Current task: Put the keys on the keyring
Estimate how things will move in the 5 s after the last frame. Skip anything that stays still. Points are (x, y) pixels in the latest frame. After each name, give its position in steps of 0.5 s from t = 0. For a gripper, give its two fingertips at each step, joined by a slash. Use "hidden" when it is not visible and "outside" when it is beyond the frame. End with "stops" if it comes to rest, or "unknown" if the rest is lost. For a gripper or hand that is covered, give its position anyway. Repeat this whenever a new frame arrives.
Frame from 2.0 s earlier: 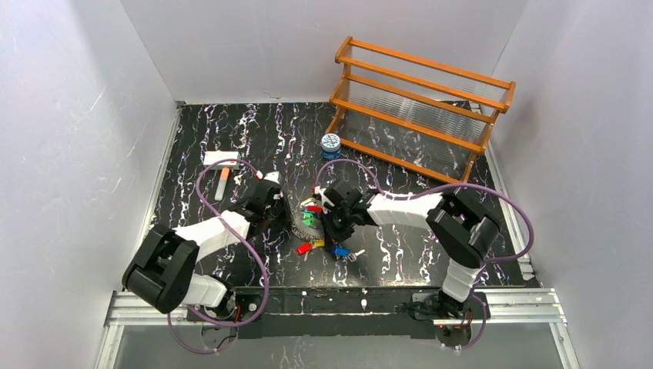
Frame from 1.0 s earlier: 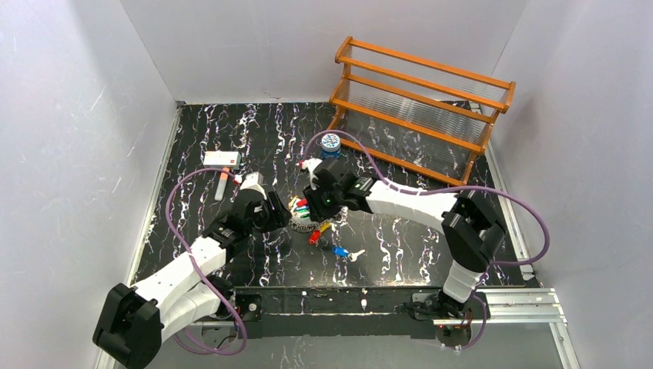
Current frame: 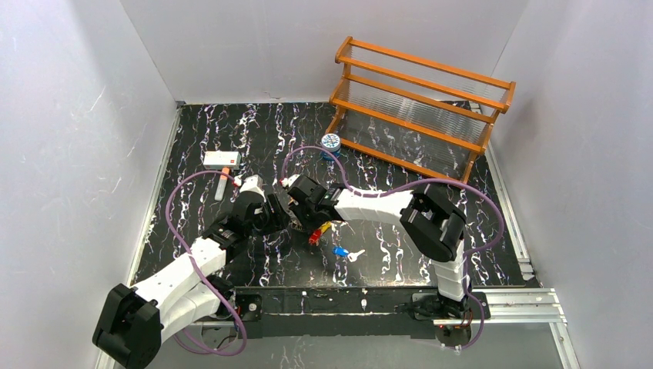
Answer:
robot's left gripper: (276, 221)/(289, 217) (276, 222)/(289, 218) (276, 222)/(289, 218) (276, 222)/(289, 218) (276, 222)/(289, 218) (274, 219)/(287, 215) (273, 218)/(287, 214) (273, 218)/(287, 214) (273, 218)/(287, 214) (272, 215)/(287, 212) (272, 208)/(286, 206)
robot's right gripper: (305, 229)/(310, 225) (311, 225)/(311, 225) (310, 225)/(312, 224) (305, 228)/(309, 225) (309, 229)/(309, 229) (315, 220)/(315, 220) (304, 226)/(309, 222) (303, 227)/(306, 225) (304, 227)/(304, 227) (308, 222)/(308, 222) (301, 230)/(301, 230)

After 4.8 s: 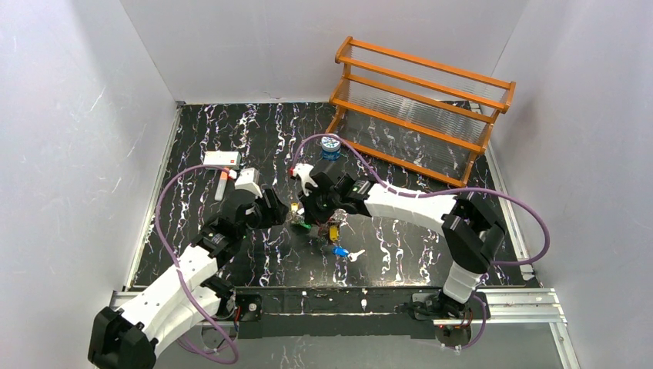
large keyring with colored key tags: (313, 221) (312, 230) (311, 238) (309, 247) (309, 253) (311, 251) (307, 248) stops
robot's left gripper: (272, 210)/(287, 207) (274, 202)/(286, 202) (292, 212)/(300, 227) (303, 234)/(303, 243) (308, 236)/(308, 239) (307, 232)/(307, 236) (305, 232)/(305, 232) (300, 225)/(300, 225) stops
robot's right gripper: (305, 222)/(305, 222) (300, 233)/(300, 233) (304, 233)/(304, 233) (307, 237)/(307, 237) (307, 237)/(307, 237) (307, 234)/(307, 234) (309, 231)/(309, 227) (312, 225)/(313, 216) (302, 238)/(304, 227) (301, 233)/(304, 223) (301, 232)/(303, 224)

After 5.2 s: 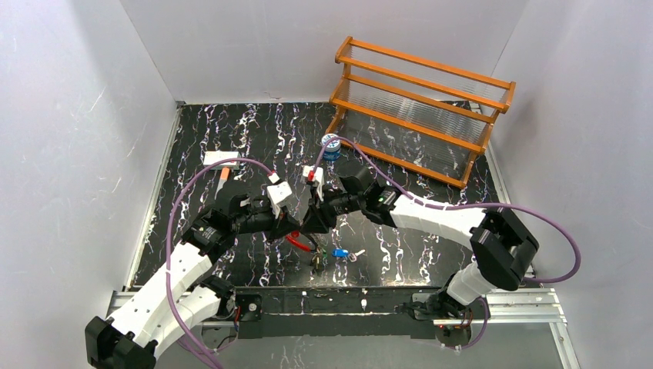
large keyring with colored key tags: (306, 244) (308, 243) (322, 235) (331, 224) (333, 221) (341, 226) (344, 227) stops
robot's left gripper: (301, 227)/(301, 227) (296, 218)/(302, 228) (299, 213)/(305, 220) (323, 231)/(324, 234) (331, 230)/(334, 235) (333, 224)/(335, 225) (339, 220)/(346, 228) (339, 238)/(342, 247) (341, 236)/(344, 245) (340, 225)/(345, 233) (338, 221)/(341, 224)
robot's right gripper: (300, 231)/(301, 223) (303, 230)/(304, 227) (320, 221)/(321, 219) (329, 210)/(330, 207) (331, 208)/(333, 207) (342, 206)/(344, 207) (345, 210)/(347, 212) stops

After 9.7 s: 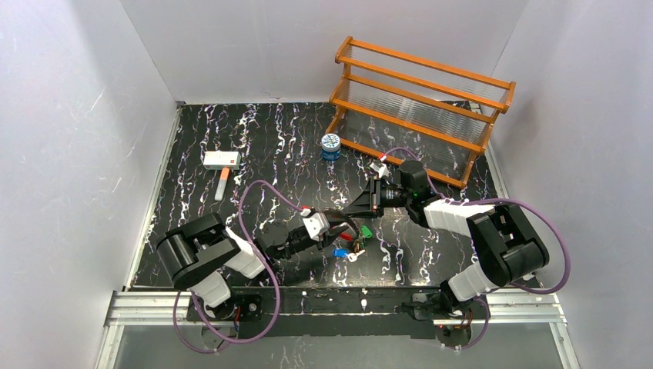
large keyring with colored key tags: (348, 230) (349, 231) (349, 231) (349, 231) (349, 231) (349, 231) (348, 231) (351, 233) (351, 233) (345, 232) (316, 242)
robot's left gripper: (348, 222)/(349, 226) (344, 216)/(347, 219) (346, 214)/(348, 217) (347, 215)/(347, 215) (346, 213)/(347, 215) (348, 212)/(349, 214) (348, 212)/(348, 212) (338, 216)/(338, 216) (310, 213)/(326, 226) (294, 204)/(316, 214) (289, 213)/(311, 221)
robot's right gripper: (344, 212)/(345, 213) (344, 211)/(345, 213) (344, 211)/(345, 212) (344, 210)/(345, 212) (344, 210)/(345, 211) (344, 209)/(345, 210) (344, 207)/(346, 210) (346, 198)/(353, 199) (358, 212)/(371, 215) (362, 232)/(365, 234) (323, 220)/(328, 220)

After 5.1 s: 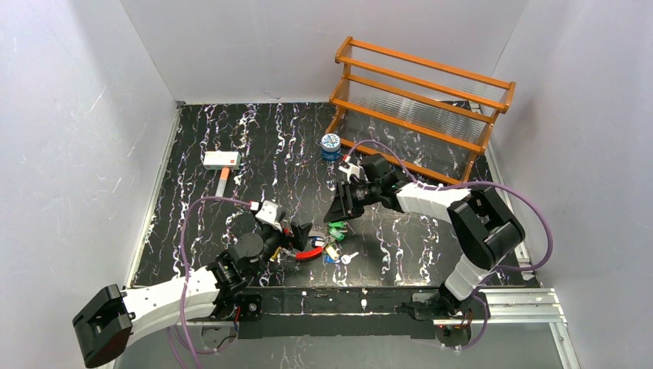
large keyring with colored key tags: (312, 244) (311, 243) (312, 234) (312, 224) (310, 216) (310, 212) (309, 214) stops
robot's left gripper: (288, 213)/(312, 222) (283, 225)/(305, 225) (286, 239)/(293, 236) (290, 202)/(296, 202) (280, 180)/(305, 184) (286, 196)/(306, 198) (287, 203)/(306, 206) (289, 201)/(308, 209) stops
robot's right gripper: (324, 219)/(331, 220) (337, 229)/(344, 229) (327, 232)/(328, 232) (310, 230)/(313, 230) (313, 229)/(321, 229) (325, 198)/(334, 199) (309, 207)/(317, 206) (326, 204)/(338, 192) (326, 225)/(326, 206) (314, 219)/(314, 211) (317, 217)/(317, 210)

